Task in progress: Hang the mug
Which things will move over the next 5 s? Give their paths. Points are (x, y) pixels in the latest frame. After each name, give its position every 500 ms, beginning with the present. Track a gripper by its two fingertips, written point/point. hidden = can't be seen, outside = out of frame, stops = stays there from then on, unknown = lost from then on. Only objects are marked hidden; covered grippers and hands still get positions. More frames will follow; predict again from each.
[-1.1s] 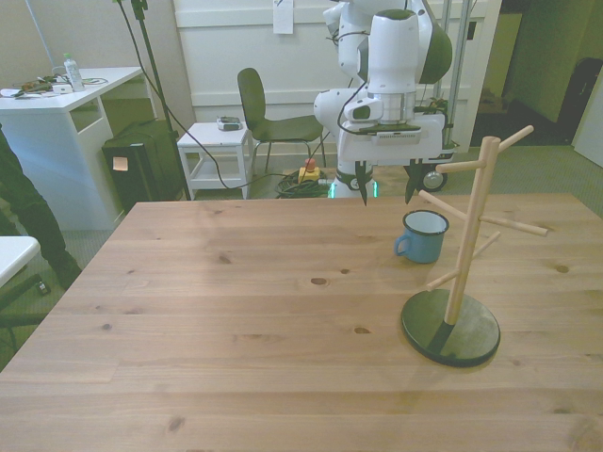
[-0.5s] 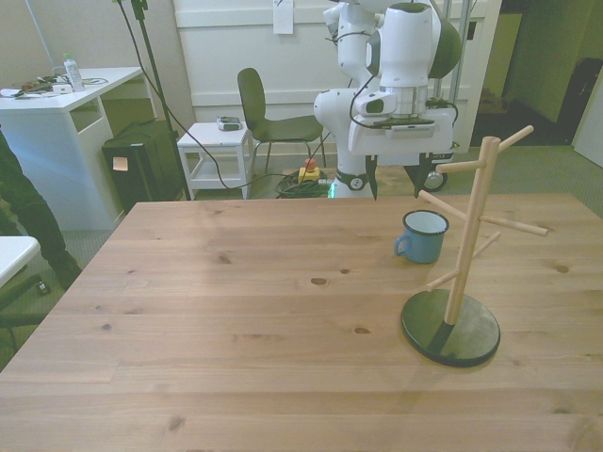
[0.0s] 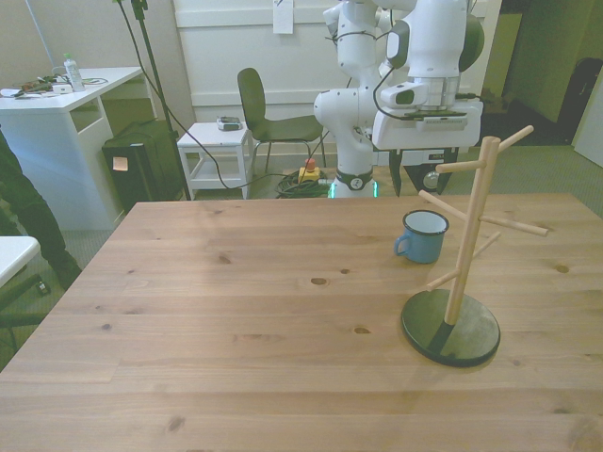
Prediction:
blue mug: (422, 237) (422, 237) (422, 237) (422, 237) (422, 237) (422, 237) (423, 237) (415, 218) (396, 173) (396, 160) (397, 148)
robot gripper: (399, 197)/(439, 195) (416, 208)/(456, 205) (431, 224)/(473, 221) (433, 238)/(475, 235) (434, 240)/(467, 237) (435, 239)/(458, 237) (438, 238)/(450, 238) (432, 219)/(437, 220) (414, 173)/(419, 175) (415, 160)/(421, 162) (417, 147)/(423, 149)

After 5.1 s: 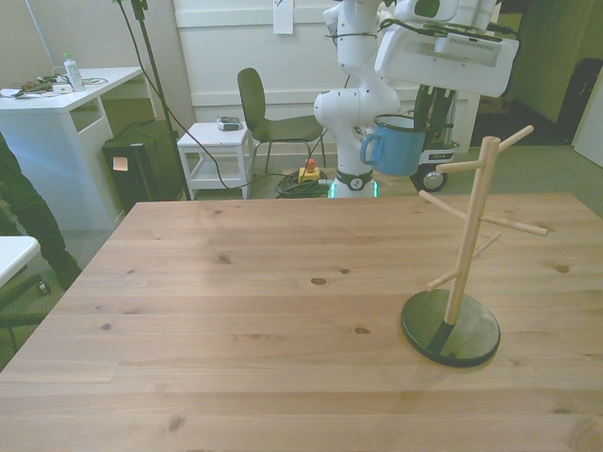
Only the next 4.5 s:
blue mug: (397, 145) (399, 151) (404, 161) (417, 167) (432, 171) (443, 178) (449, 186) (451, 193) (432, 224) (425, 241)
robot gripper: (417, 144)/(423, 146) (420, 148)/(426, 150) (426, 160)/(432, 162) (439, 168)/(445, 170) (454, 173)/(460, 175) (465, 180)/(472, 182) (469, 185)/(480, 188) (465, 194)/(483, 197) (459, 201)/(482, 202) (431, 190)/(463, 192)

